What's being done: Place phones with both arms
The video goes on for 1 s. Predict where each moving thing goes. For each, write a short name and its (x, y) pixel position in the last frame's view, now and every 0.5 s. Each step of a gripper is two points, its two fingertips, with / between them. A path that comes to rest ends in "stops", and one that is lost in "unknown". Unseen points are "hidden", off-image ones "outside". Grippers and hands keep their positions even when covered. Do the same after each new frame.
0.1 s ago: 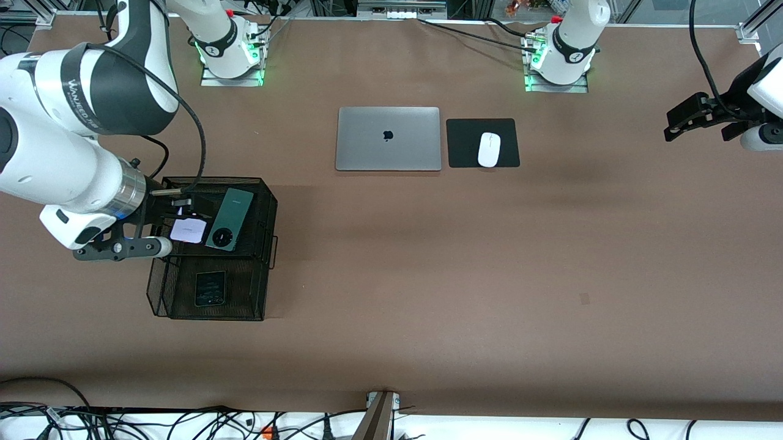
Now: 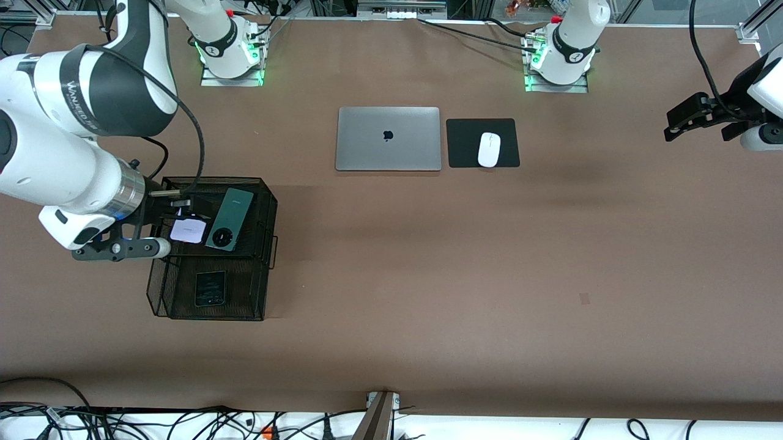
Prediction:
robot's right gripper: (162, 221)/(207, 218) (141, 214)/(188, 213) (127, 205)/(171, 206)

